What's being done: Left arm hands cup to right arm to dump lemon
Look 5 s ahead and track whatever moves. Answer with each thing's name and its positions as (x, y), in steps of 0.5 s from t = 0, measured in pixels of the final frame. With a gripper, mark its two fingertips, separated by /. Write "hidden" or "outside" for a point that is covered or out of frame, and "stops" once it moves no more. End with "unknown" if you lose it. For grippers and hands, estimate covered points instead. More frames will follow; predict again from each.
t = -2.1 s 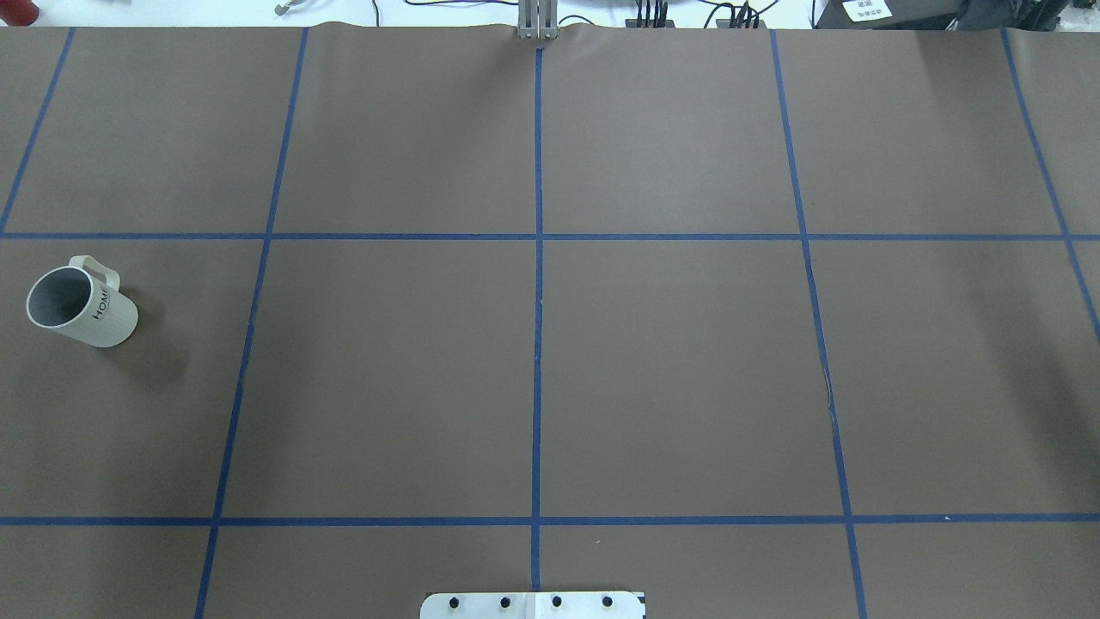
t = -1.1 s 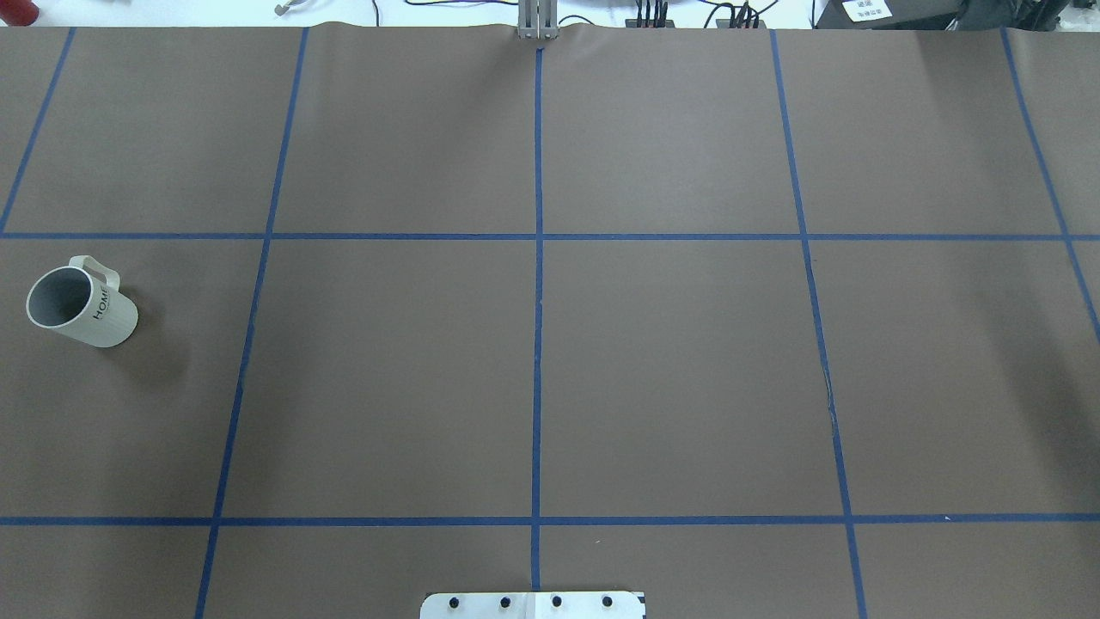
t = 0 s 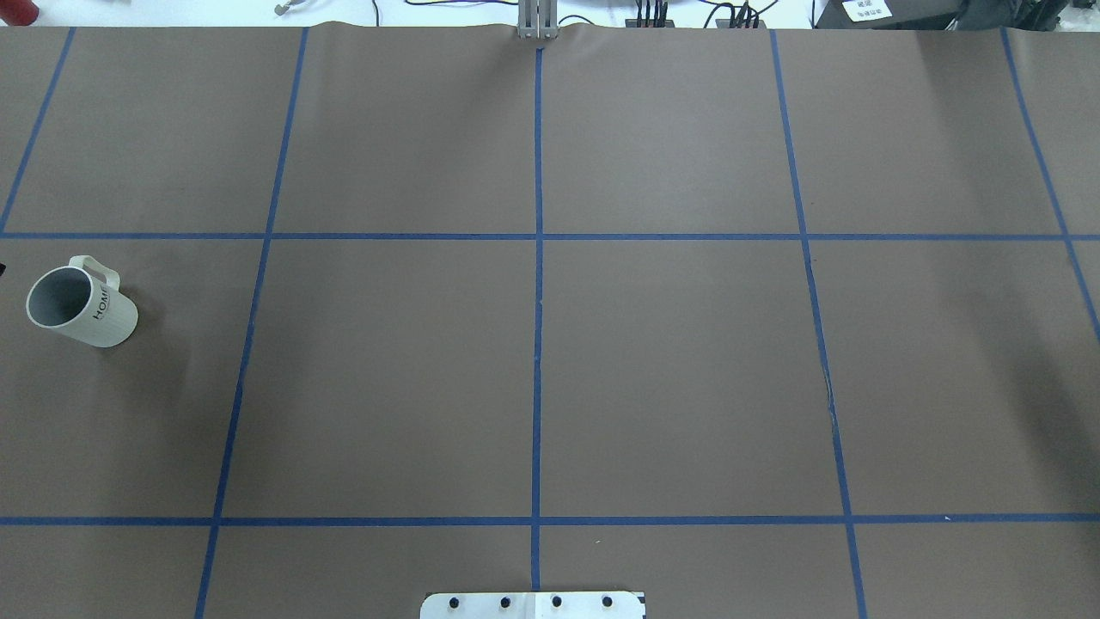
white mug: (82, 304) (82, 304) (82, 304) (113, 276) (156, 236) (199, 196) (345, 167) (492, 182) (587, 153) (626, 132) (649, 118)
yellow-green lemon: hidden hidden hidden hidden hidden hidden hidden (507, 194) (583, 163) hidden hidden
robot's left gripper: outside/(5, 276) outside/(48, 290) (16, 284)/(67, 300) (43, 292)/(62, 298) (73, 269)/(75, 270) (142, 201)/(144, 201) (307, 172)/(310, 171) (458, 188)/(461, 187) (558, 158)/(560, 156) (592, 136)/(594, 134) (617, 129)/(619, 127)
robot's right gripper: outside outside outside outside outside (1098, 258)/outside (1052, 230)/(1097, 201) (960, 171)/(1005, 140) (802, 145)/(854, 119) (705, 171)/(761, 142) (661, 188)/(722, 157)

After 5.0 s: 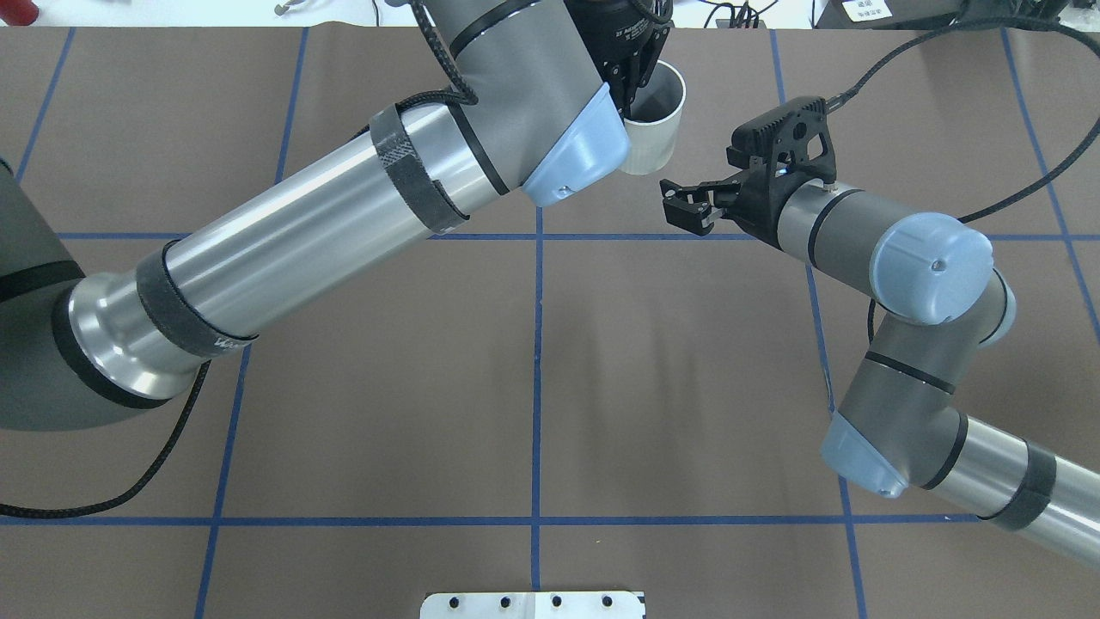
white mug: (648, 119) (669, 109) (651, 88) (621, 104) (591, 120) (575, 132) (578, 138) (580, 144) (586, 152) (595, 162) (605, 171)
robot's left gripper: (616, 129)/(618, 127) (642, 122)/(644, 120) (619, 100)/(621, 98) (560, 126)/(562, 125) (540, 138)/(542, 136) (542, 139)/(544, 137) (541, 147)/(544, 145) (543, 150)/(546, 148) (554, 164)/(557, 162) (562, 176)/(565, 174) (568, 183)/(571, 181)
robot's right gripper: (662, 187)/(722, 157) (623, 209)/(686, 178) (599, 220)/(663, 189) (564, 212)/(633, 182) (553, 218)/(628, 190) (549, 230)/(625, 203) (550, 225)/(627, 199) (550, 218)/(627, 193) (552, 209)/(629, 184) (553, 205)/(631, 181) (553, 200)/(631, 176)

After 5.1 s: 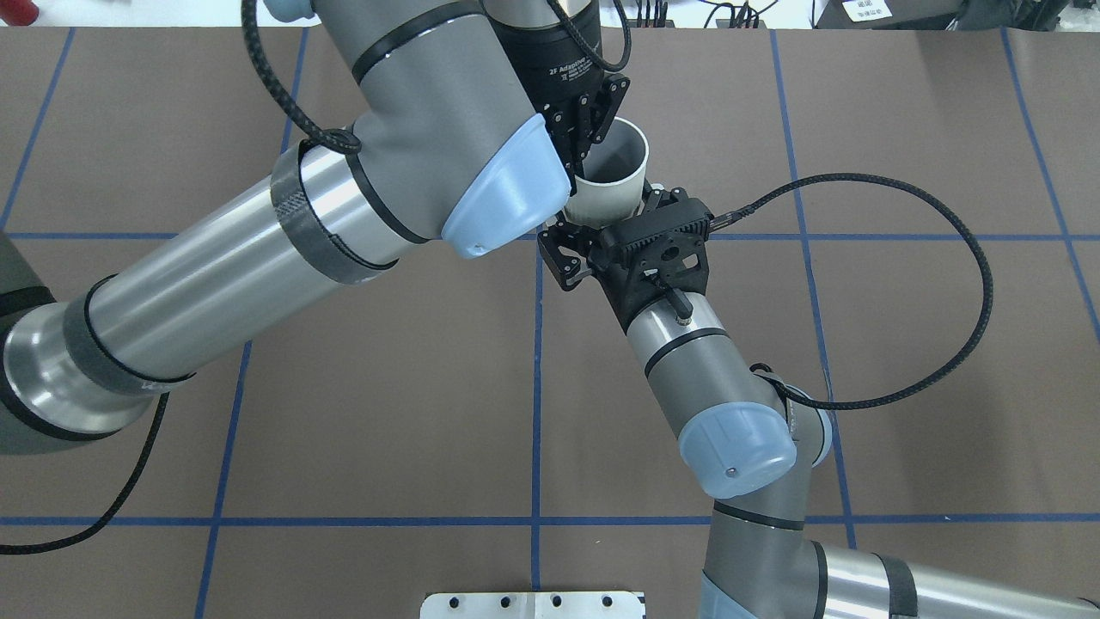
white mug: (607, 174) (607, 175) (604, 175) (658, 170) (786, 156) (914, 143) (1035, 131) (1098, 126) hidden hidden hidden
robot's left gripper: (570, 186)/(573, 185) (574, 193)/(577, 191) (570, 196)/(587, 185) (518, 144)/(599, 84) (473, 89)/(555, 23) (455, 92)/(535, 31) (446, 105)/(523, 44) stops
robot's right gripper: (552, 199)/(629, 175) (550, 198)/(627, 174) (552, 197)/(620, 175) (557, 201)/(624, 179) (637, 199)/(703, 178) (815, 174)/(879, 163) (1004, 152)/(1062, 155) outside outside outside outside

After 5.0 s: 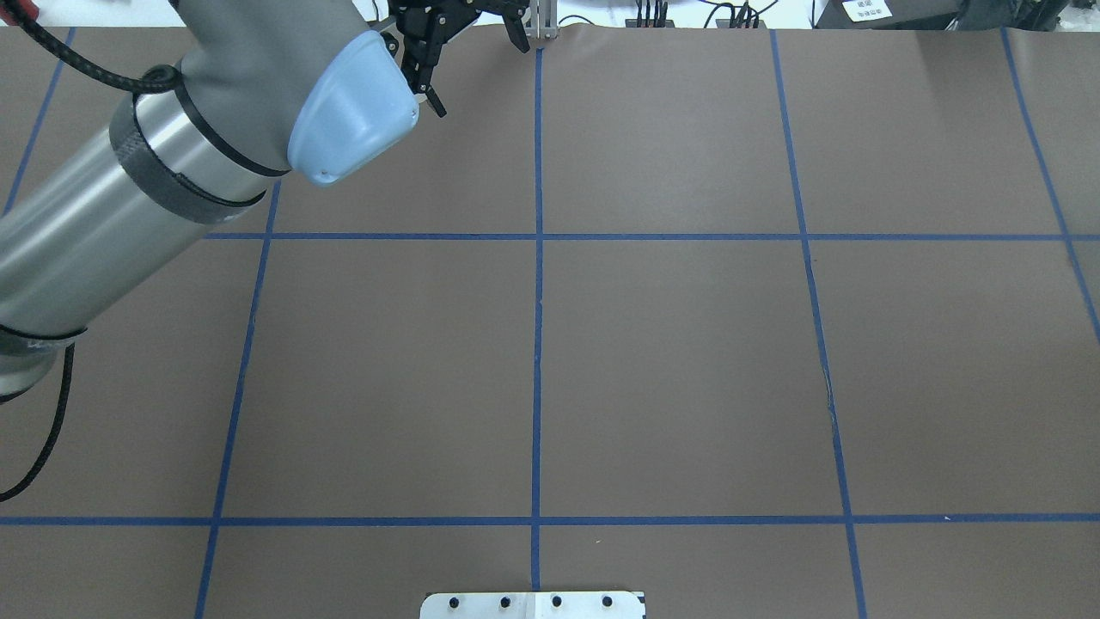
white mug: hidden hidden hidden hidden hidden hidden hidden hidden (785, 103) (661, 143) (614, 158)
robot's left gripper: (443, 108)/(518, 50) (449, 100)/(525, 43) (451, 95)/(526, 38) (457, 103)/(533, 48) (457, 107)/(533, 54) (454, 106)/(533, 62) (455, 98)/(540, 61) (470, 109)/(557, 72) (486, 111)/(568, 75) (495, 123)/(576, 89) (498, 148)/(578, 116)
robot's right gripper: outside outside outside outside outside outside (1071, 35)/(1057, 96) (890, 61)/(920, 92) (732, 125)/(786, 128) (614, 166)/(677, 163) (564, 181)/(632, 176)

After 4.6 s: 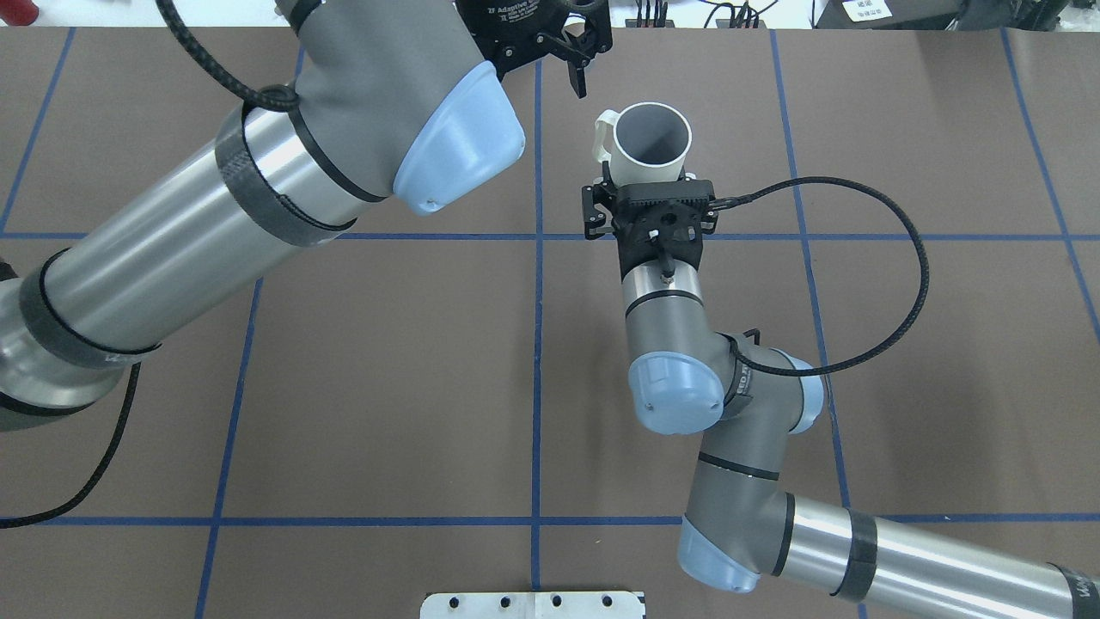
white mug: (648, 148) (610, 159) (583, 167) (583, 168) (583, 168) (583, 167) (583, 167) (584, 167) (580, 157) (574, 145) (546, 135)
robot's left gripper: (495, 126)/(576, 92) (499, 150)/(578, 118) (499, 155)/(574, 123) (502, 160)/(572, 131) (510, 170)/(580, 142) (520, 182)/(577, 159) (531, 184)/(568, 169) (537, 182)/(561, 173) (545, 178)/(548, 176) (543, 168)/(546, 167) (517, 117)/(520, 115)
robot's right gripper: (606, 167)/(671, 164) (560, 182)/(628, 178) (541, 185)/(614, 180) (541, 186)/(614, 180) (539, 185)/(613, 180) (537, 183)/(611, 178) (537, 183)/(611, 178) (538, 182)/(612, 177) (542, 190)/(621, 185) (547, 222)/(626, 215) (559, 236)/(634, 228)

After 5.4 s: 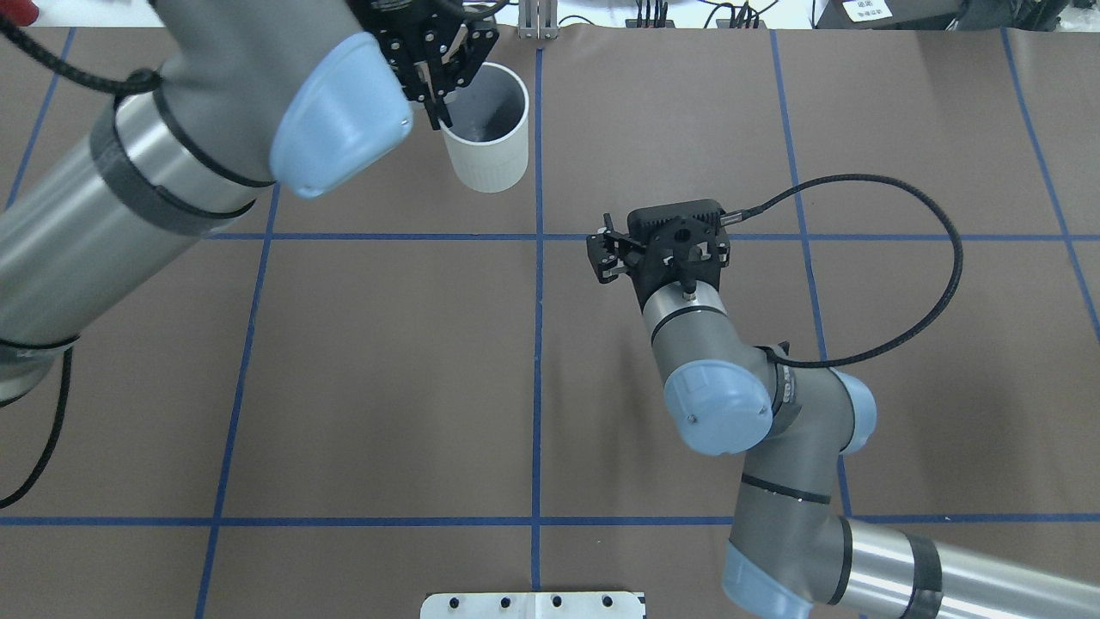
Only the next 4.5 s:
white mug: (485, 127) (335, 196) (190, 232) (101, 264) (84, 285) (87, 299) stops
robot's left gripper: (439, 124)/(443, 123) (289, 189)/(293, 189) (144, 221)/(147, 222) (50, 248)/(52, 249) (40, 275)/(42, 276) (28, 270)/(61, 279) outside outside outside outside
robot's right gripper: (609, 218)/(679, 209) (699, 181)/(765, 166) (813, 149)/(878, 135) (931, 169)/(993, 147) (950, 188)/(1010, 162) (948, 187)/(1008, 161) (979, 188)/(1040, 166) (1069, 183)/outside outside outside

